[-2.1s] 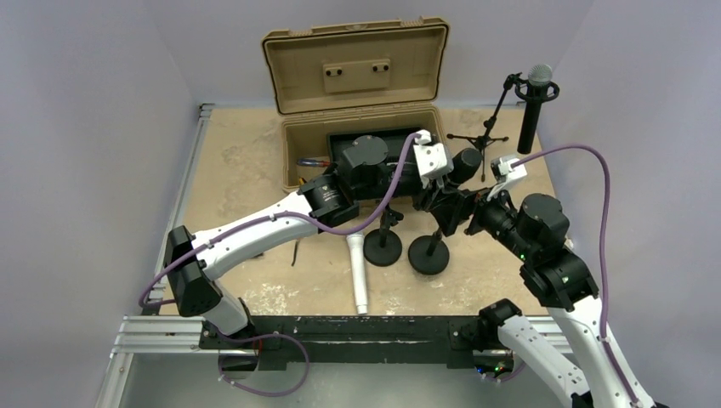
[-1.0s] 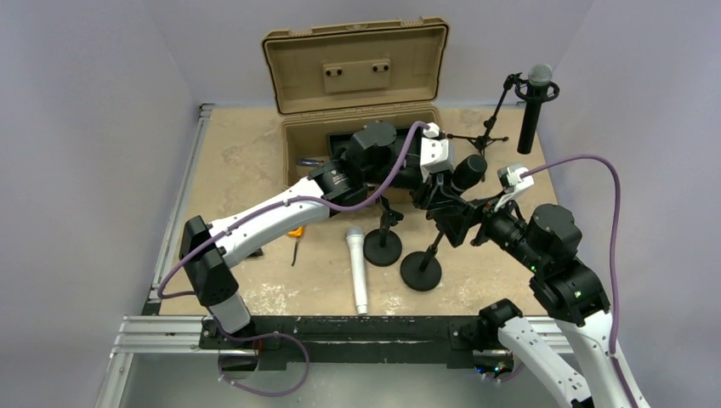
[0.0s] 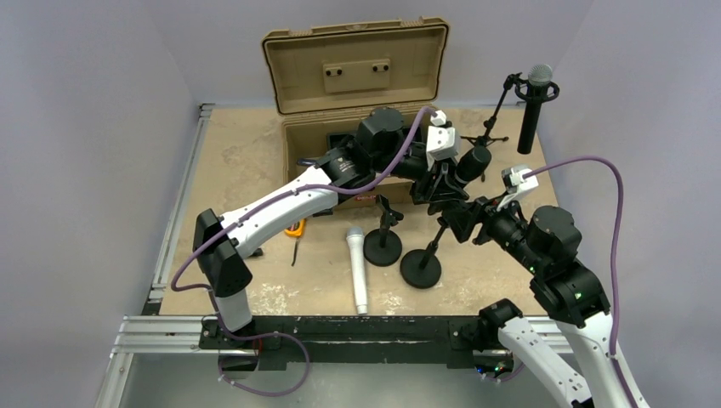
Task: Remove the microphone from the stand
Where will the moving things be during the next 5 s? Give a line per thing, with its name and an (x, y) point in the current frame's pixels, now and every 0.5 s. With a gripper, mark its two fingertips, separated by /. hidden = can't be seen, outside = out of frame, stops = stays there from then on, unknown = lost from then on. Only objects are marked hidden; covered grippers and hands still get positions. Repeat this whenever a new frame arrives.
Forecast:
black handheld microphone: (461, 183) (461, 163) (445, 148) (356, 206) (328, 261) (326, 278) (335, 276) (345, 277) (338, 282) stops
black round-base microphone stand: (430, 246) (427, 241) (430, 238) (446, 237) (439, 211) (435, 197) (435, 186) (436, 198) (429, 205) (425, 217) (426, 222)
robot's left gripper: (469, 182)/(469, 194) (472, 165)/(474, 177) (470, 131)/(473, 144) (345, 179)/(353, 186) (327, 267)/(336, 268) (325, 276)/(335, 275) (333, 271)/(344, 270) (324, 265)/(350, 265) (355, 216)/(376, 225) (391, 203)/(414, 209) (404, 189)/(428, 195)
robot's right gripper: (444, 210)/(462, 204) (447, 209)/(460, 205) (446, 205)/(462, 201) (458, 195)/(475, 190) (450, 163)/(469, 157) (449, 157)/(467, 152) (447, 150)/(466, 144) (446, 161)/(465, 156) (442, 165)/(460, 160) (435, 172)/(456, 167) (444, 166)/(471, 158)

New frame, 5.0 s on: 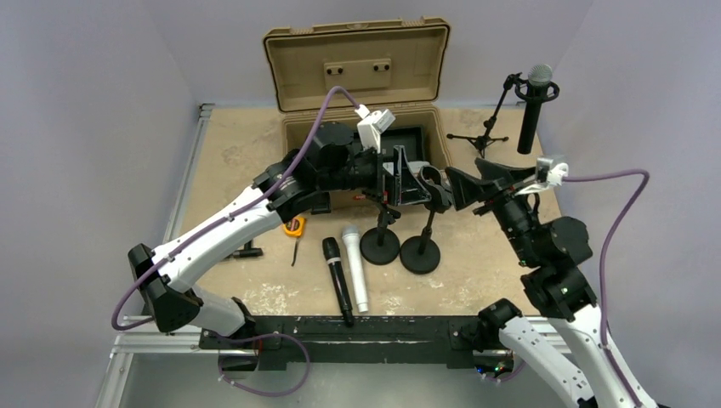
black round-base microphone stand: (426, 222) (429, 226) (430, 231) (431, 232) (433, 232) (429, 237) (427, 243) (435, 244) (451, 242) (480, 251) (498, 268)
robot's left gripper: (405, 190)/(429, 195) (419, 193)/(440, 195) (425, 192)/(446, 194) (433, 195)/(448, 197) (432, 196)/(446, 198) (425, 200)/(440, 204) (418, 213)/(434, 217) (427, 215)/(443, 220) (481, 228)/(492, 232) (510, 234)/(521, 236) (536, 250)/(545, 249)
robot's right gripper: (448, 166)/(475, 158) (498, 170)/(525, 163) (498, 173)/(524, 166) (495, 174)/(521, 167) (492, 175)/(519, 168) (491, 175)/(517, 168) (489, 175)/(515, 168) (486, 175)/(513, 169) (564, 173)/(588, 163) stops

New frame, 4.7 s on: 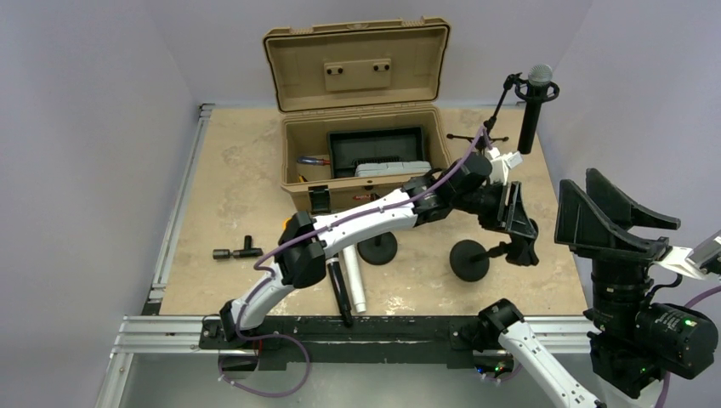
black round-base microphone stand: (490, 254) (502, 275) (497, 277) stops
robot's left gripper: (523, 235)/(534, 236) (532, 255)/(541, 254) (488, 237)/(512, 238) (427, 196)/(455, 208) (327, 170)/(358, 198) (311, 172)/(345, 198) stops
robot's right gripper: (565, 173)/(590, 164) (565, 175)/(589, 166) (548, 173)/(574, 166) (501, 141)/(534, 148) (463, 117)/(502, 130) (532, 50)/(574, 70) (530, 47)/(571, 59) (530, 53)/(565, 65) (529, 61)/(561, 71) (528, 69)/(553, 76) (534, 67)/(553, 72)

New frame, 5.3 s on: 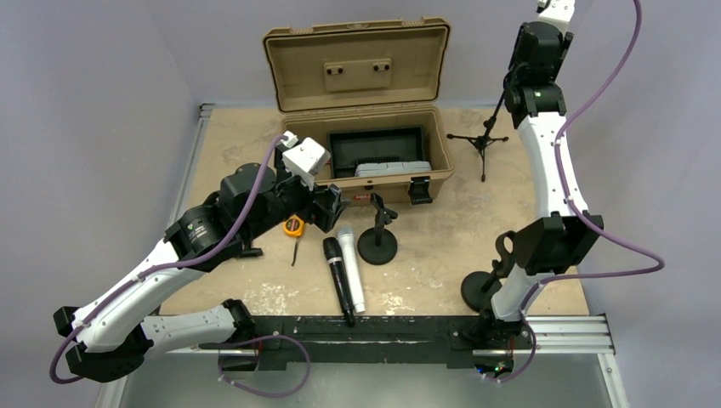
black microphone with silver head: hidden hidden hidden hidden (460, 117) (446, 192) (427, 243) (419, 261) (412, 257) (411, 248) (414, 258)
robot's right gripper: (534, 54)/(554, 58) (535, 23)/(557, 28) outside outside (471, 50)/(493, 46) (439, 168)/(454, 164) (424, 218)/(436, 218) (418, 223)/(430, 225) (412, 217)/(423, 221) (409, 206)/(420, 209) (409, 209)/(427, 213)

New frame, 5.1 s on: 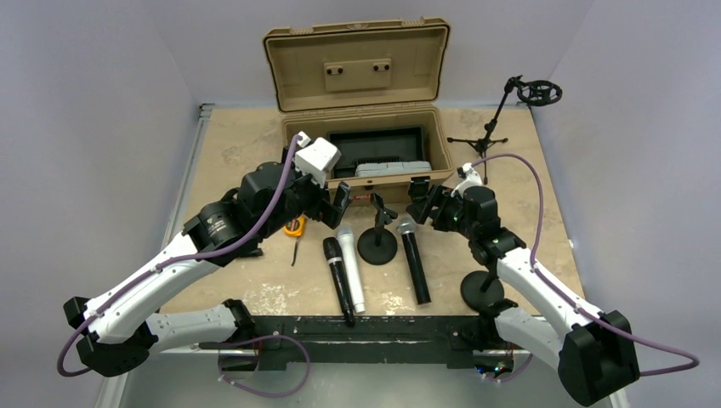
black microphone with silver head: (415, 260) (422, 266) (438, 265) (455, 265) (453, 265) (445, 265) (441, 264) (444, 264) stops
robot's right gripper: (408, 208)/(428, 213) (422, 155)/(445, 159) (488, 81)/(517, 94) (509, 60)/(534, 70) (502, 63)/(522, 70) (505, 66)/(524, 73) (503, 71)/(518, 76) (504, 74)/(517, 78) (500, 74)/(511, 78) stops

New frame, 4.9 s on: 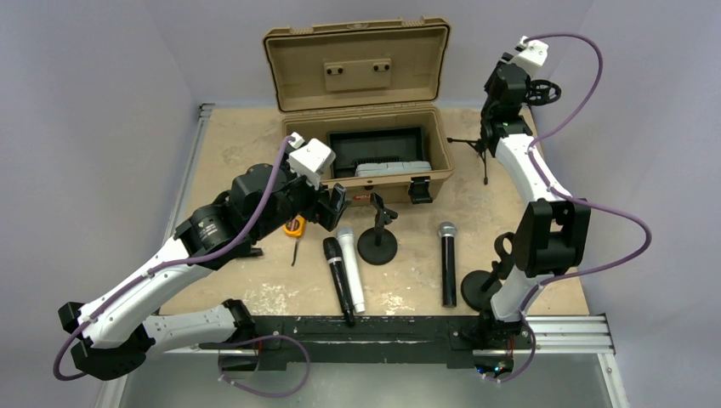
robot's right gripper: (499, 78)/(509, 82) (499, 77)/(509, 82) (477, 91)/(501, 98) (485, 94)/(508, 108) (486, 99)/(506, 113) (492, 110)/(509, 120) (496, 119)/(499, 120) (487, 111)/(500, 114) (482, 126)/(496, 134) (486, 123)/(497, 130) (489, 126)/(495, 128)

